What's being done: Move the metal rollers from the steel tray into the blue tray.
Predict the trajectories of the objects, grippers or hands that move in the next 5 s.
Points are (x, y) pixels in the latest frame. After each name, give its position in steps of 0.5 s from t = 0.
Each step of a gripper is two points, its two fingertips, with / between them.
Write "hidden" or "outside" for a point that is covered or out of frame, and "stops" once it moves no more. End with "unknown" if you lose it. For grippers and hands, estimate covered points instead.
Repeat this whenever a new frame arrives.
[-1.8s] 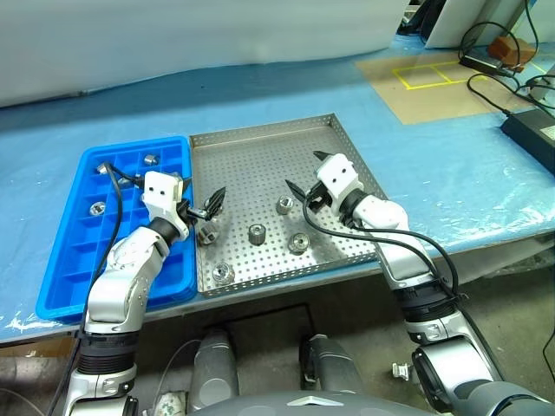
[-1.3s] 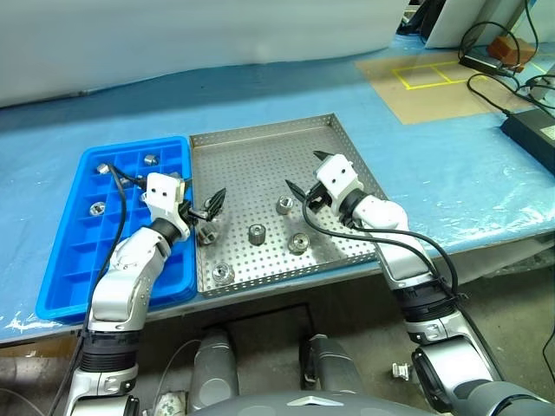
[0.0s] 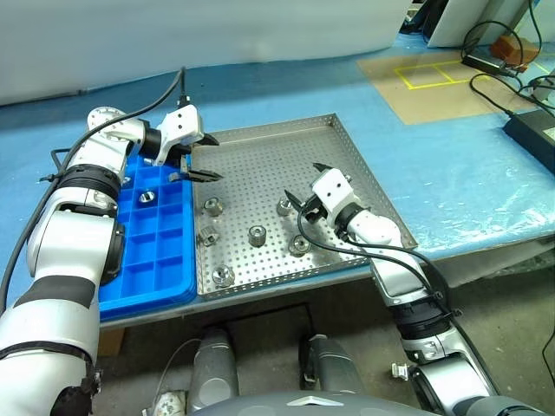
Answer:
metal roller: (213, 206) (213, 206) (208, 208) (205, 209) (203, 210) (203, 213) (211, 198) (152, 205) (133, 216) (114, 227) (121, 226)
metal roller: (208, 236) (208, 234) (203, 236) (200, 238) (198, 238) (198, 238) (200, 237) (211, 234) (226, 230) (241, 225) (238, 225)
metal roller: (257, 236) (257, 234) (252, 235) (249, 235) (247, 236) (246, 236) (250, 236) (259, 234) (273, 232) (287, 231) (285, 232)
metal roller: (284, 207) (284, 205) (279, 205) (276, 206) (274, 206) (273, 206) (277, 206) (287, 205) (302, 207) (318, 209) (315, 209)
metal roller: (299, 245) (298, 243) (294, 243) (291, 243) (289, 244) (288, 244) (291, 244) (302, 244) (314, 246) (327, 248) (326, 249)
metal roller: (223, 276) (223, 274) (219, 276) (216, 277) (215, 278) (214, 278) (216, 277) (225, 274) (237, 268) (249, 262) (247, 265)
left gripper: (219, 144)/(223, 178) (232, 183)/(220, 218) (217, 184)/(212, 217) (210, 192)/(208, 223) (208, 201)/(207, 225) (208, 206)/(206, 228) (219, 190)/(219, 207) (154, 193)/(165, 211) (133, 205)/(147, 217) (112, 218)/(129, 223) (119, 216)/(136, 222)
right gripper: (312, 164)/(284, 190) (318, 168)/(289, 193) (321, 169)/(291, 194) (323, 170)/(292, 195) (324, 170)/(293, 194) (325, 169)/(294, 193) (287, 165)/(268, 201) (231, 170)/(224, 211) (222, 171)/(217, 213) (213, 172)/(210, 215) (214, 170)/(212, 213)

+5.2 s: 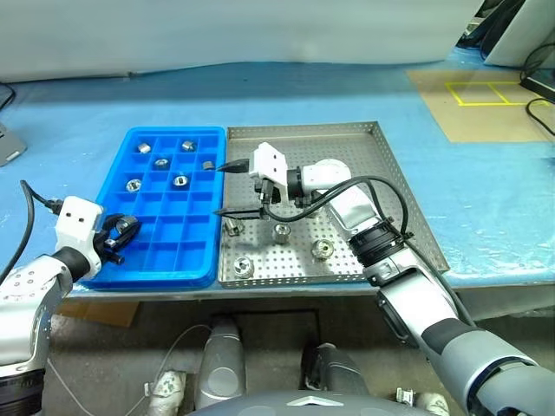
metal roller: (127, 225) (95, 233) (103, 229) (103, 239) hidden hidden hidden (74, 259) stops
metal roller: (233, 226) (226, 227) (225, 228) (227, 227) hidden hidden hidden (201, 237) stops
metal roller: (281, 233) (274, 232) (272, 233) (274, 232) (268, 232) (260, 233) (255, 234) stops
metal roller: (311, 209) (304, 207) (302, 207) (304, 207) (298, 206) (289, 205) (282, 205) stops
metal roller: (323, 249) (316, 246) (314, 246) (316, 246) (310, 245) (302, 244) (296, 243) stops
metal roller: (243, 267) (238, 268) (236, 269) (238, 268) (232, 269) (225, 272) (220, 274) stops
left gripper: (124, 215)/(141, 222) (90, 223)/(110, 228) (99, 218)/(120, 223) (78, 216)/(120, 224) (192, 200)/(214, 227) (233, 204)/(244, 235) (249, 212)/(253, 244) (258, 220)/(259, 251) (258, 218)/(259, 244) (255, 211)/(259, 232) (253, 213)/(259, 237)
right gripper: (216, 169)/(213, 212) (219, 169)/(215, 211) (219, 168)/(214, 211) (222, 168)/(217, 210) (270, 170)/(261, 208) (298, 172)/(282, 207) (311, 178)/(292, 212) (320, 183)/(299, 215) (317, 183)/(297, 215) (313, 180)/(294, 213) (308, 181)/(291, 214)

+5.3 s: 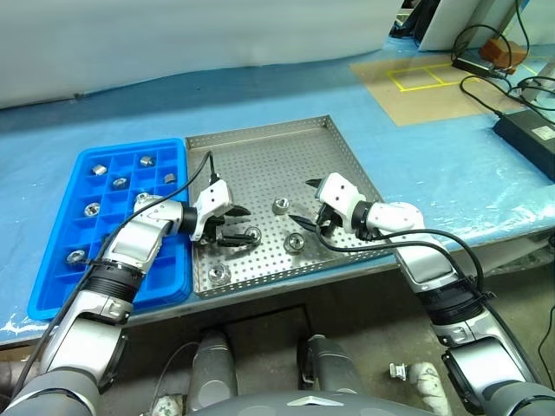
metal roller: (76, 257) (76, 258) (75, 259) (70, 263) (67, 266) (72, 262) hidden hidden hidden hidden hidden
metal roller: (204, 236) hidden hidden hidden hidden hidden (210, 203) (229, 190) (246, 173) (252, 157) (257, 143)
metal roller: (252, 236) (255, 234) (250, 231) (245, 226) (239, 224) (238, 210) (203, 199) (147, 210) (122, 220) (129, 224) (133, 224)
metal roller: (280, 205) (280, 205) (279, 206) (276, 206) (274, 206) (278, 206) (282, 206) (297, 207) (307, 208) stops
metal roller: (294, 243) (294, 243) (293, 243) (290, 244) (288, 244) (292, 244) (296, 244) (309, 246) (318, 248) stops
metal roller: (219, 275) (219, 275) (219, 275) (215, 277) (213, 278) (216, 277) (219, 276) (232, 271) (240, 268) stops
left gripper: (251, 213)/(258, 239) (257, 219)/(263, 252) (261, 217)/(270, 249) (258, 215)/(265, 236) (251, 218)/(257, 233) (249, 200)/(259, 215) (213, 187)/(227, 200) (149, 197)/(170, 204) (119, 207)/(143, 210) (126, 211)/(149, 215) (130, 213)/(152, 216)
right gripper: (305, 182)/(289, 215) (307, 184)/(290, 216) (308, 187)/(292, 219) (309, 187)/(291, 219) (304, 182)/(287, 216) (298, 178)/(283, 212) (266, 164)/(255, 203) (224, 167)/(221, 210) (214, 173)/(215, 217) (220, 171)/(219, 214) (224, 171)/(222, 213)

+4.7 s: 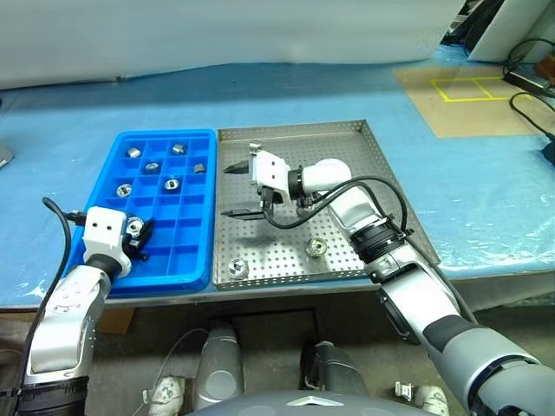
metal roller: hidden hidden hidden hidden (101, 237) (88, 248) (73, 260) (75, 259) (75, 259) (72, 261) hidden
metal roller: (255, 150) (258, 139) (259, 139) (258, 139) (256, 139) (241, 141) (226, 144) (227, 144) (228, 144) hidden hidden
metal roller: (134, 227) (133, 223) (135, 212) (135, 207) hidden (126, 216) (111, 226) (113, 226) (114, 226) (110, 227) (126, 218)
metal roller: (304, 208) (304, 207) (305, 208) (305, 208) (304, 207) (292, 206) (279, 206) (281, 206) (280, 204) (271, 168) (218, 189)
metal roller: (317, 247) (315, 246) (316, 246) (316, 246) (314, 247) (303, 245) (292, 243) (293, 244) (294, 244) (292, 244) (305, 246)
metal roller: (238, 269) (237, 268) (238, 268) (238, 268) (236, 269) (227, 272) (217, 276) (218, 276) (219, 276) (217, 277) (227, 274)
left gripper: (132, 215)/(154, 218) (129, 211)/(152, 215) (129, 200)/(152, 203) (150, 186)/(177, 192) (210, 163)/(234, 176) (271, 168)/(289, 188) (286, 183)/(301, 203) (278, 192)/(294, 210) (279, 195)/(293, 209) (273, 160)/(287, 172) (217, 181)/(234, 189)
right gripper: (223, 171)/(220, 213) (225, 171)/(224, 213) (229, 170)/(226, 212) (245, 162)/(239, 202) (277, 144)/(265, 180) (323, 143)/(302, 174) (344, 156)/(319, 186) (341, 159)/(317, 189) (339, 160)/(315, 190) (311, 146)/(290, 179) (257, 154)/(247, 193)

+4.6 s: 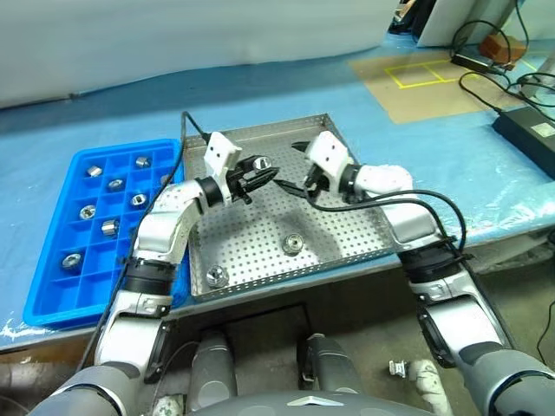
metal roller: (72, 261) hidden hidden hidden (106, 235) (94, 243) (92, 244) hidden hidden hidden hidden
metal roller: hidden hidden (266, 139) (263, 139) (259, 139) (246, 141) (245, 141) (242, 142) (241, 142) (251, 140) (260, 138)
metal roller: (110, 227) (131, 215) (151, 204) (148, 205) hidden (132, 213) (131, 214) (129, 215) (127, 216) (135, 211) (144, 206)
metal roller: (262, 165) (207, 195) (152, 224) (157, 227) (167, 234) (154, 238) hidden hidden hidden hidden (168, 231)
metal roller: (293, 244) (307, 247) (322, 250) (320, 249) (317, 247) (307, 244) (304, 239) (297, 224) (271, 207) (240, 206) (208, 204)
metal roller: (217, 277) (230, 273) (243, 268) (241, 268) (238, 268) (230, 270) (229, 270) (228, 271) (227, 272) (232, 270) (238, 268)
left gripper: (263, 157)/(279, 168) (206, 187)/(223, 195) (148, 218)/(167, 221) (158, 215)/(178, 222) (197, 207)/(217, 224) (233, 222)/(248, 244) (226, 212)/(241, 232) (223, 202)/(241, 221) (202, 203)/(223, 220) (170, 210)/(194, 225) (137, 217)/(164, 230)
right gripper: (290, 145)/(273, 180) (248, 156)/(240, 196) (206, 168)/(207, 212) (225, 169)/(225, 212) (264, 180)/(263, 222) (291, 207)/(291, 247) (297, 218)/(294, 250) (288, 213)/(286, 235) (264, 196)/(261, 217) (235, 194)/(231, 214) (207, 192)/(200, 210)

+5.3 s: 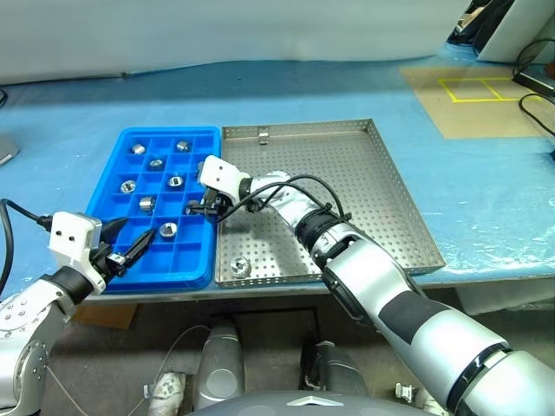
metal roller: hidden hidden (92, 244) (95, 241) (97, 240) (96, 241) hidden (122, 222) (156, 205) (150, 207) (151, 206)
metal roller: (264, 138) (263, 139) (245, 140) (250, 140) (251, 140) (250, 140) (250, 140) (276, 138) (310, 140) (304, 140) (305, 140)
metal roller: (147, 204) (153, 202) hidden (135, 211) (136, 210) (135, 210) (135, 211) (160, 198) (193, 186) (187, 188) (188, 188)
metal roller: (168, 231) (173, 229) hidden (159, 236) (159, 235) (158, 236) (157, 236) (179, 224) (209, 214) (204, 216) (205, 215)
metal roller: (193, 207) (197, 202) (180, 208) (185, 207) (186, 206) (185, 206) (185, 206) hidden (238, 191) (232, 192) hidden
metal roller: (240, 267) (241, 267) (229, 270) (231, 269) (232, 265) (244, 239) (221, 196) (188, 218) (201, 239) (212, 237) (217, 246)
left gripper: (128, 218)/(156, 229) (169, 211)/(191, 226) (184, 218)/(203, 236) (170, 228)/(192, 244) (167, 228)/(190, 245) (167, 218)/(190, 233) (127, 205)/(154, 220) (99, 240)/(134, 248) (99, 236)/(134, 244) (113, 229)/(146, 238) (118, 228)/(149, 237)
right gripper: (198, 179)/(186, 208) (233, 184)/(232, 218) (235, 234)/(238, 266) (228, 246)/(232, 277) (219, 255)/(222, 280) (229, 233)/(231, 254) (206, 190)/(207, 211) (170, 213)/(174, 234) (185, 237)/(191, 257) (196, 232)/(202, 254) (195, 218)/(202, 252)

